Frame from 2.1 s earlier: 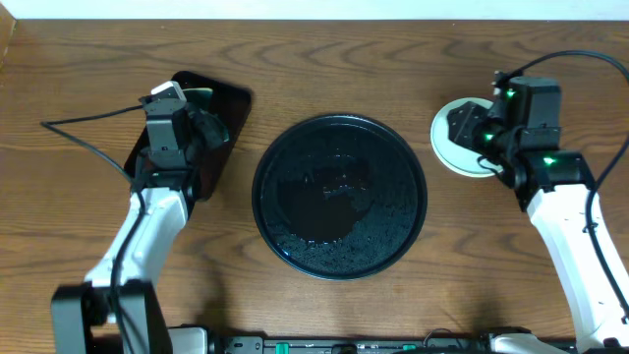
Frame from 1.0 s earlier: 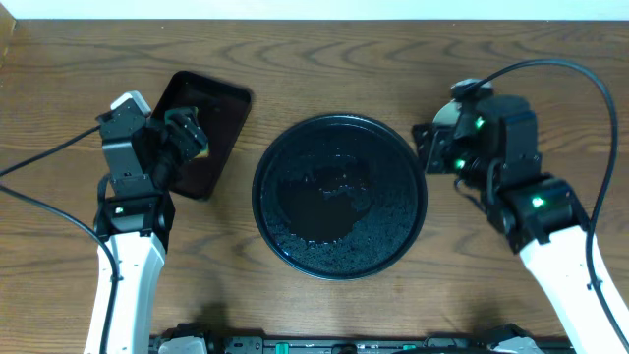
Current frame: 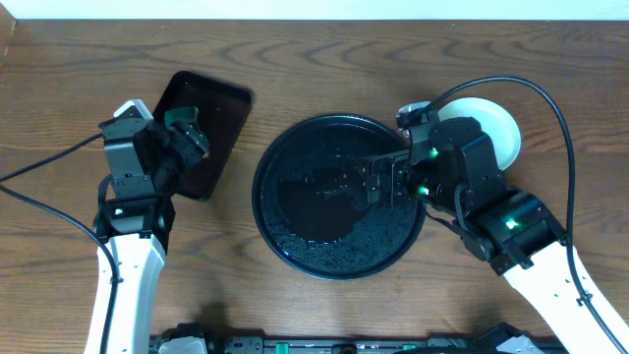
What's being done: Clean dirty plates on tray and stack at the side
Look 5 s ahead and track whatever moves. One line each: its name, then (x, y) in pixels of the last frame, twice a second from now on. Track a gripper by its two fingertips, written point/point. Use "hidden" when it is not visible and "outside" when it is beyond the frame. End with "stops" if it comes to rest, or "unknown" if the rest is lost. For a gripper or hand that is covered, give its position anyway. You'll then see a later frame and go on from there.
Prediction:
robot's right gripper: (352, 163)/(399, 150) (351, 159)/(398, 142) (369, 173)/(417, 151) (388, 205)/(433, 181) (402, 215)/(448, 192) (419, 217)/(466, 201) (424, 214)/(472, 200) (438, 208)/(489, 198) (439, 208)/(490, 198) (446, 206)/(498, 198) (453, 204)/(506, 199)

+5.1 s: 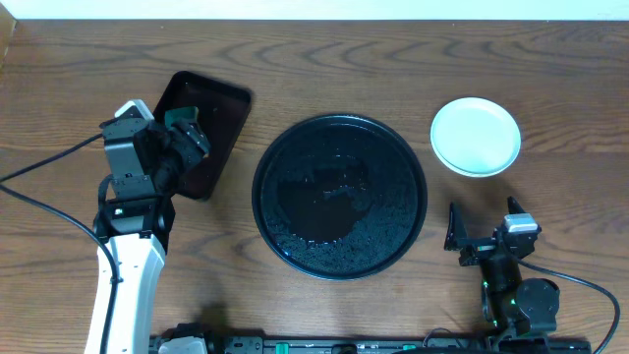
robot's left gripper: (166, 143)/(195, 123) (166, 143)/(195, 123) (167, 145)/(196, 125) (170, 165)/(203, 148) (174, 192)/(212, 187) (172, 199)/(211, 197) (165, 195)/(207, 194) (164, 194)/(206, 193) (162, 203)/(203, 200) stops

